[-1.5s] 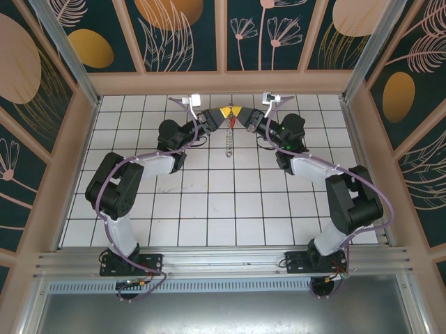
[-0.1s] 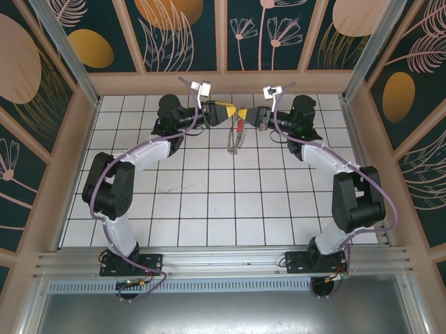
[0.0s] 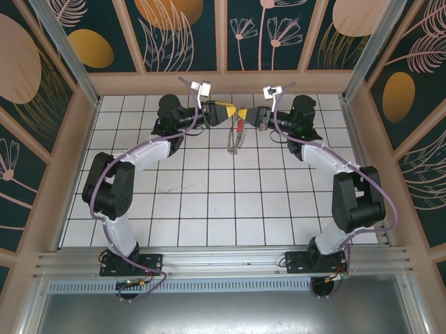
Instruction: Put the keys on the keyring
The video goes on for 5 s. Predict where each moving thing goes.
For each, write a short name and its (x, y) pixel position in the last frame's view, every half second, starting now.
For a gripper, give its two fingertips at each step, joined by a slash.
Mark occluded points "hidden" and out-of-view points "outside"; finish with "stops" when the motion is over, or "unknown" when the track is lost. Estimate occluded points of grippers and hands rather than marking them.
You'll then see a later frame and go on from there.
large metal keyring with small rings: (236, 134) (237, 135) (237, 135) (238, 137) (236, 133) (236, 133) (235, 134) (235, 133) (233, 131) (229, 130) (225, 129)
robot's right gripper: (239, 112)/(239, 112) (239, 111)/(239, 111) (239, 111)/(239, 111) (239, 110)/(240, 110) (242, 116)/(244, 115) (243, 119)/(244, 119) (246, 118)/(247, 118) (244, 122)/(247, 121) (240, 120)/(243, 117) (238, 121)/(238, 121) (236, 122)/(236, 122)

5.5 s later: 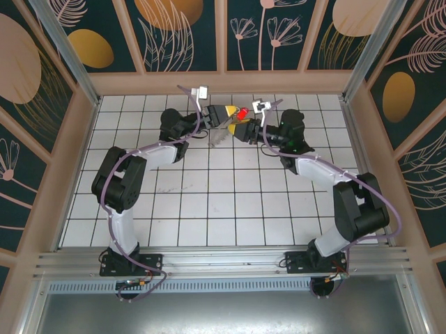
key with red tag: (242, 113) (238, 121) (240, 120) (238, 121) (236, 121) (233, 122) (229, 120) (231, 119) (231, 117) (231, 116) (228, 114)
robot's left gripper: (234, 108)/(234, 108) (235, 109)/(235, 109) (235, 109)/(235, 109) (235, 108)/(235, 108) (235, 108)/(235, 108) (234, 108)/(234, 108) (232, 107)/(232, 107) (227, 104)/(227, 104) (232, 107)/(232, 107) (227, 103)/(227, 103) (225, 102)/(225, 102)
robot's right gripper: (229, 126)/(232, 124) (251, 116)/(255, 114) (243, 112)/(246, 111) (240, 113)/(242, 112) (238, 115)/(239, 115) (238, 117)/(238, 117) (233, 115)/(233, 115) (225, 113)/(226, 112) (249, 104)/(253, 103) (242, 102)/(245, 103) (233, 104)/(234, 105)

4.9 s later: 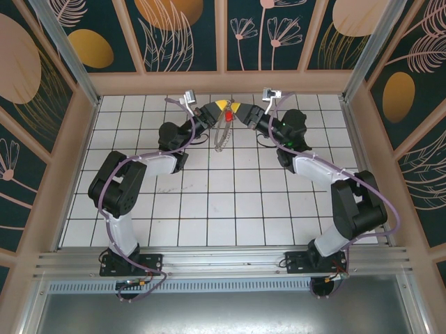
large metal keyring with small rings: (224, 128) (223, 129) (224, 129) (221, 130) (225, 130) (230, 129) (235, 128) (235, 129) (229, 131) stops
robot's right gripper: (233, 104)/(235, 105) (231, 101)/(232, 102) (230, 101)/(232, 102) (230, 102)/(232, 103) (230, 102)/(230, 102) (230, 102)/(230, 102) (242, 98)/(243, 98) (238, 106)/(238, 106) (236, 106)/(236, 106) stops

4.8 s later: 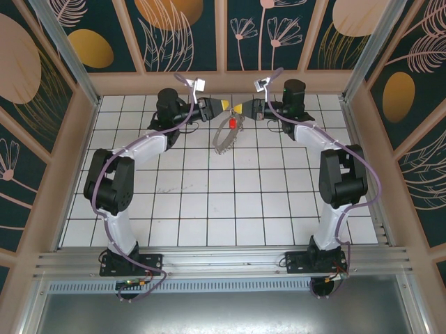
large metal keyring with small rings: (229, 133) (229, 135) (229, 137) (230, 138) (232, 139) (233, 138) (235, 136) (241, 136) (235, 130) (236, 137) (239, 136)
key with red tag: (232, 121) (232, 122) (233, 124) (233, 125) (234, 125) (237, 125) (241, 125) (239, 121) (237, 119) (238, 123) (237, 124)
robot's left gripper: (225, 102)/(227, 103) (229, 106)/(231, 106) (229, 109)/(230, 110) (229, 111)/(229, 111) (229, 111)/(230, 112) (230, 112)/(231, 113) (228, 108)/(230, 109) (227, 102)/(228, 103) (230, 108)/(230, 110) (232, 109)/(232, 111) (233, 112)/(234, 114)

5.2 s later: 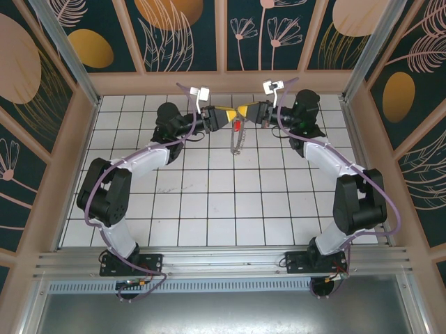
large metal keyring with small rings: (238, 134) (228, 136) (233, 137) (235, 138) (234, 138) (235, 135) (235, 130) (236, 128) (236, 127) (234, 127) (231, 124)
key with red tag: (237, 124) (235, 124) (236, 124) (236, 124) (236, 123) (238, 122) (240, 121) (240, 118) (239, 115) (237, 114) (233, 112)
robot's left gripper: (234, 112)/(235, 113) (235, 111)/(235, 112) (235, 112)/(235, 112) (235, 111)/(235, 111) (236, 111)/(236, 112) (236, 112)/(236, 113) (240, 113)/(240, 113) (239, 108)/(239, 108) (237, 104)/(237, 104) (236, 103)/(236, 103) (235, 101)/(235, 101)
robot's right gripper: (239, 108)/(239, 108) (237, 110)/(237, 110) (237, 109)/(237, 109) (237, 108)/(237, 108) (237, 107)/(237, 107) (237, 107)/(237, 107) (251, 104)/(253, 103) (252, 123)/(254, 120) (243, 121)/(245, 117) (237, 116)/(240, 113) (235, 116)/(235, 116)

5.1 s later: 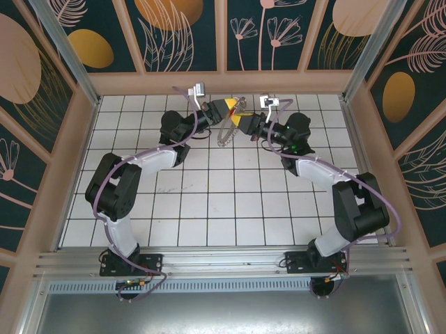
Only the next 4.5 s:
robot's right gripper: (233, 116)/(233, 116) (249, 107)/(252, 108) (242, 97)/(244, 101) (241, 97)/(242, 100) (239, 96)/(241, 98) (236, 98)/(238, 100) stops

